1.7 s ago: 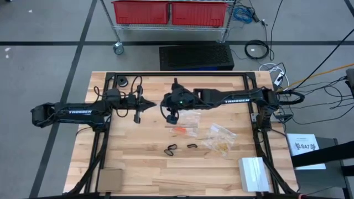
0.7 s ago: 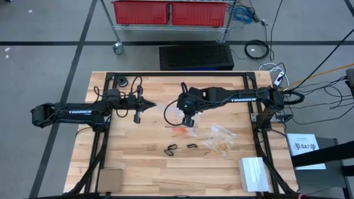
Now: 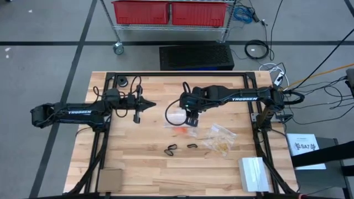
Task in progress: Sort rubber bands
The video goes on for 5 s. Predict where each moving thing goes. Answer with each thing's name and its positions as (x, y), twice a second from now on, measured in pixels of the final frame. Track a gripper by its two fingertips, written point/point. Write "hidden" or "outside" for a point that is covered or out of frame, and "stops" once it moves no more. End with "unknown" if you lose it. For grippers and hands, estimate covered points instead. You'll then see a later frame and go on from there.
clear plastic zip bag: (182, 117) (181, 118) (181, 119) (180, 117) (179, 116) (180, 119) (178, 120) (177, 119) (176, 114) stops
robot's left gripper: (156, 104)/(156, 104) (157, 105)/(157, 105) (157, 104)/(157, 105) (157, 103)/(157, 104) (157, 100)/(157, 101) (157, 101)/(157, 101) (157, 101)/(157, 101) (157, 101)/(157, 101) (157, 106)/(156, 108) (158, 103)/(157, 110) (163, 102)/(163, 108)
robot's right gripper: (188, 113)/(190, 106) (186, 118)/(187, 111) (184, 123)/(185, 117) (183, 118)/(183, 117) (181, 125)/(182, 123) (180, 123)/(182, 117) (179, 123)/(180, 119) (178, 116)/(178, 116) (182, 110)/(182, 110) stops

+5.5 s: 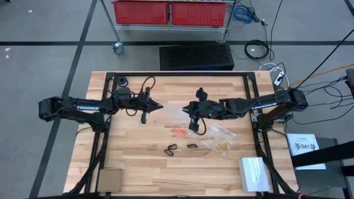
robot's right gripper: (183, 110)/(183, 108) (177, 109)/(177, 109) (178, 109)/(178, 109) (174, 108)/(174, 108) (173, 113)/(173, 113) (173, 111)/(173, 111) (173, 113)/(173, 113) (170, 112)/(171, 109) (169, 114)/(169, 114) (165, 115)/(166, 113) (167, 113)/(168, 108)

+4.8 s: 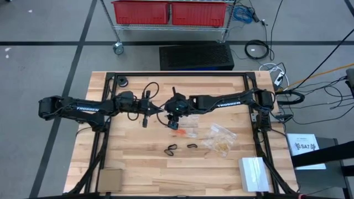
robot's right gripper: (165, 115)/(167, 110) (172, 114)/(173, 108) (191, 143)/(191, 137) (193, 148)/(192, 143) (182, 131)/(182, 131) (172, 109)/(172, 109) (172, 112)/(172, 112) (172, 110)/(172, 110) (173, 114)/(173, 114) (173, 116)/(174, 111) (175, 139)/(176, 131)

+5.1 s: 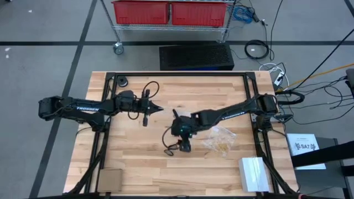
robot's left gripper: (163, 109)/(163, 109) (163, 107)/(163, 107) (164, 109)/(164, 109) (164, 114)/(163, 114) stops
robot's right gripper: (176, 144)/(176, 136) (174, 148)/(173, 140) (173, 150)/(173, 145) (169, 146)/(169, 146) (172, 118)/(172, 118) (174, 117)/(174, 117) (169, 116)/(170, 115) (168, 117)/(169, 113) (177, 113)/(177, 113) (174, 115)/(174, 115) (172, 119)/(172, 119)

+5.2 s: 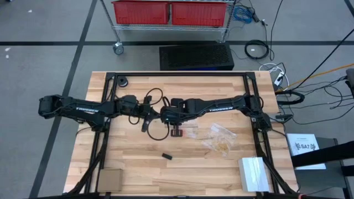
robot's right gripper: (171, 120)/(171, 120) (168, 119)/(168, 118) (170, 118)/(171, 114) (186, 126)/(187, 120) (183, 125)/(184, 122) (178, 120)/(178, 119) (183, 118)/(184, 117) (174, 150)/(175, 143) (167, 157)/(168, 150) (168, 154)/(168, 153) (168, 142)/(168, 142)

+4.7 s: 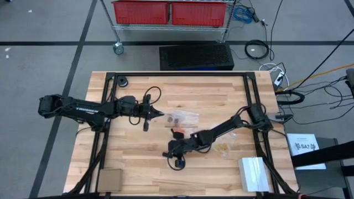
robot's right gripper: (168, 153)/(168, 153) (169, 139)/(169, 139) (164, 157)/(165, 151) (165, 157)/(166, 151) (165, 144)/(165, 144) (175, 115)/(175, 115) (172, 115)/(172, 115) (168, 117)/(168, 114) (171, 116)/(171, 112) (175, 118)/(175, 118) (170, 114)/(171, 114)

